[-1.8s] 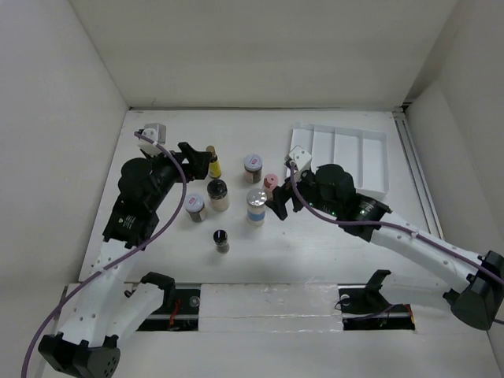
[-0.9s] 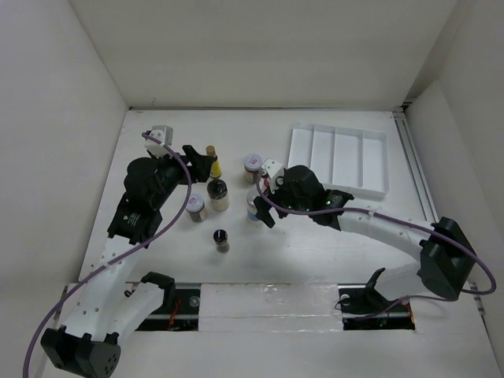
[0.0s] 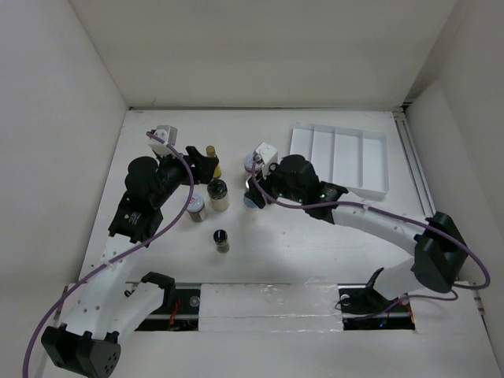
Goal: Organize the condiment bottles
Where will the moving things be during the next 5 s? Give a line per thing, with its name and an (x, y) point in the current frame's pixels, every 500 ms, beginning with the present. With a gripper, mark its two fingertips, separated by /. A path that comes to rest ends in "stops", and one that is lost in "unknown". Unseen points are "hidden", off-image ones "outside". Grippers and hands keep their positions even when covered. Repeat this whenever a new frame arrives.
blue-label silver-lid shaker: (253, 194) (284, 150) (304, 123) stops
white-lid dark spice jar: (253, 168) (253, 168) (253, 168) (253, 168) (253, 168) (253, 168) (253, 168) (253, 168) (253, 166) (263, 158) (292, 144)
robot's right gripper: (245, 192)/(257, 179) (291, 88)/(309, 83) (298, 115)/(314, 110) (298, 118)/(316, 114) (293, 113)/(317, 106) (246, 167)/(265, 154) (244, 164)/(256, 155) (242, 165)/(259, 154) (245, 165)/(258, 156) (261, 132)/(276, 124) (291, 129)/(307, 125)

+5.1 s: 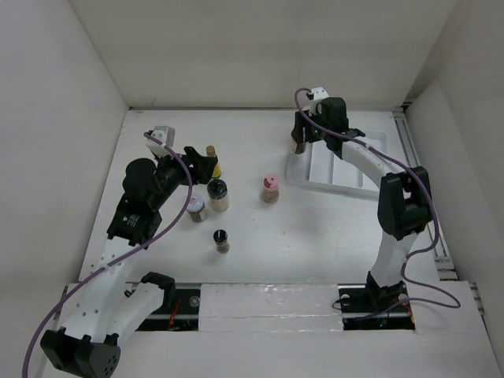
pink-cap spice bottle: (270, 188) (270, 188) (270, 188) (270, 188) (270, 188) (284, 168) (300, 155) (298, 162) stops
robot's left gripper: (194, 155)/(216, 157) (194, 155)/(216, 157) (194, 155)/(216, 157) (194, 156)/(215, 158) (196, 157)/(217, 159) (194, 156)/(216, 159) (194, 156)/(215, 159) (195, 156)/(216, 159) (184, 157)/(206, 155) (174, 157)/(197, 153) (177, 157)/(200, 154)
robot's right gripper: (293, 133)/(308, 129) (295, 139)/(311, 136) (295, 131)/(311, 127) (257, 187)/(277, 173) (267, 185)/(278, 178) (278, 157)/(291, 152) (298, 152)/(311, 149) (291, 158)/(313, 153) (247, 149)/(254, 144) (228, 193)/(241, 175) (211, 199)/(222, 180)

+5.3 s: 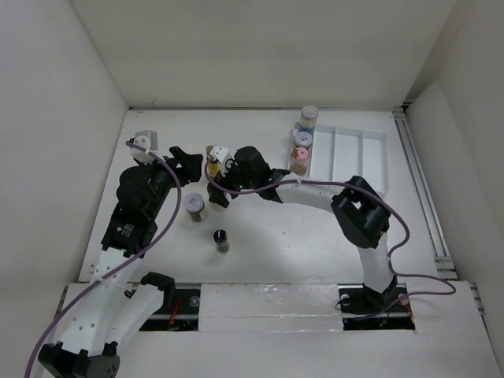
black-cap pale powder bottle: (218, 195) (228, 178) (258, 158) (316, 139) (324, 133) hidden (324, 132) stops
white-lid labeled spice jar: (195, 207) (195, 207) (195, 207) (195, 207) (195, 207) (195, 207) (195, 207) (195, 207) (195, 207) (194, 206) (250, 143)
robot's left gripper: (178, 157)/(200, 154) (178, 157)/(201, 155) (179, 157)/(201, 155) (179, 157)/(202, 155) (181, 158)/(203, 155) (180, 158)/(204, 155) (156, 163)/(179, 152) (140, 168)/(162, 153) (146, 168)/(167, 153) stops
robot's right gripper: (209, 200)/(220, 182) (210, 196)/(219, 182) (273, 122)/(290, 111) (323, 125)/(340, 123) (320, 127)/(336, 126) (319, 120)/(340, 119) (241, 147)/(247, 142) (197, 207)/(210, 187) (192, 215)/(204, 195) (188, 211)/(197, 196) (246, 146)/(260, 133)

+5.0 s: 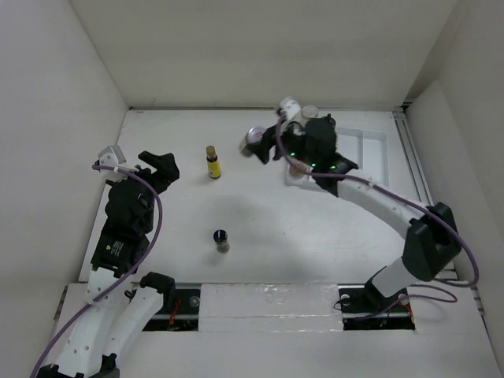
white-lid labeled spice jar: (252, 141) (309, 138) (326, 148) stops
small black-cap pepper bottle: (221, 241) (221, 241) (221, 241) (221, 241) (221, 241) (221, 241) (221, 241) (225, 233) (281, 186) (322, 163) (323, 166)
robot's left gripper: (149, 167)/(171, 153) (152, 165)/(174, 152) (153, 164)/(175, 152) (153, 164)/(176, 152) (155, 163)/(177, 152) (157, 163)/(180, 152) (159, 162)/(182, 152) stops
robot's right gripper: (247, 145)/(261, 133) (321, 135)/(338, 134) (321, 136)/(337, 136) (319, 140)/(336, 140) (322, 124)/(339, 123) (231, 214)/(238, 189) (215, 247)/(217, 222) (213, 240)/(215, 228) (282, 154)/(292, 147) (322, 151)/(334, 150) (317, 155)/(337, 155)

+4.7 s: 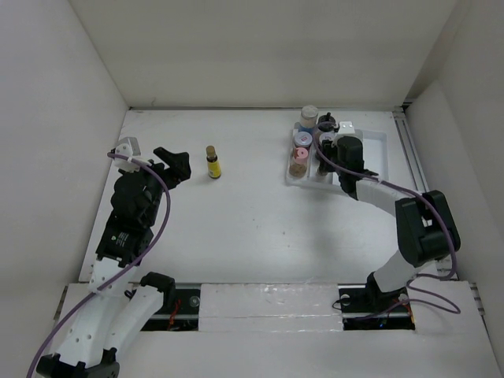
yellow-label sauce bottle: (213, 162) (213, 162) (213, 162) (213, 162) (213, 162) (237, 145) (339, 114) (356, 133) (353, 132) stops
robot's left gripper: (162, 162)/(186, 152) (163, 162)/(186, 153) (163, 162)/(186, 153) (165, 161)/(184, 154) (166, 161)/(185, 154) (166, 160)/(187, 153) (168, 161)/(191, 153) (170, 160)/(193, 153) stops
robot's right gripper: (322, 156)/(333, 156) (317, 155)/(339, 154) (255, 142)/(263, 137) (205, 170)/(219, 153) (204, 157)/(209, 151) (233, 135)/(239, 129) (341, 96)/(351, 96) (356, 118)/(365, 119) (353, 117)/(361, 118) (348, 112)/(373, 115) (267, 114)/(288, 97)

